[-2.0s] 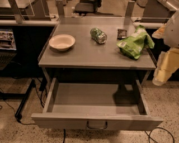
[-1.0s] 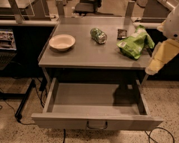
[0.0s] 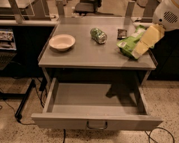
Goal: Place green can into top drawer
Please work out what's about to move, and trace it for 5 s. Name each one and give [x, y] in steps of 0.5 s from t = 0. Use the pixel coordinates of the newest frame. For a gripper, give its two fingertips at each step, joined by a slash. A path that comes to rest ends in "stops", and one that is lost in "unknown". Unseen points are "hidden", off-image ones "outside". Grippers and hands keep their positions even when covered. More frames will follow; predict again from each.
robot gripper: [135, 56]/[158, 19] [131, 53]/[159, 21] [121, 40]/[151, 14] [111, 28]/[140, 7] [105, 32]/[133, 13] [102, 37]/[130, 19] [102, 37]/[129, 21] [95, 31]/[121, 19] [91, 28]/[116, 19] [88, 28]/[113, 21] [88, 30]/[113, 24]

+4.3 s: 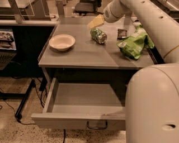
green can: [98, 36] [98, 36] [98, 36] [98, 36] [98, 36] [98, 36] [98, 35] [97, 35] [98, 34] [107, 39] [113, 44]
robot gripper: [88, 27]/[114, 20] [88, 29]/[113, 23] [87, 32]/[113, 26] [87, 34]/[113, 29] [87, 38]/[113, 34] [92, 39]/[106, 36] [94, 39]/[104, 36] [94, 38]/[104, 36] [95, 37]/[105, 35] [105, 42]/[114, 39] [111, 47]/[120, 43]

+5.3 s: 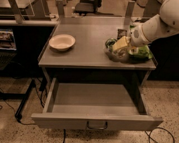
green can: [116, 48] [116, 50] [117, 51] [117, 55] [120, 66] [125, 80] [123, 85] [118, 86] [113, 88] stops
robot gripper: [114, 50]/[123, 47] [114, 51]/[123, 49] [115, 53]/[123, 51] [114, 57]/[123, 55] [117, 67]/[125, 67] [121, 81]/[129, 83] [119, 85]/[127, 87] [114, 85]/[122, 88] [109, 86]/[117, 89] stops

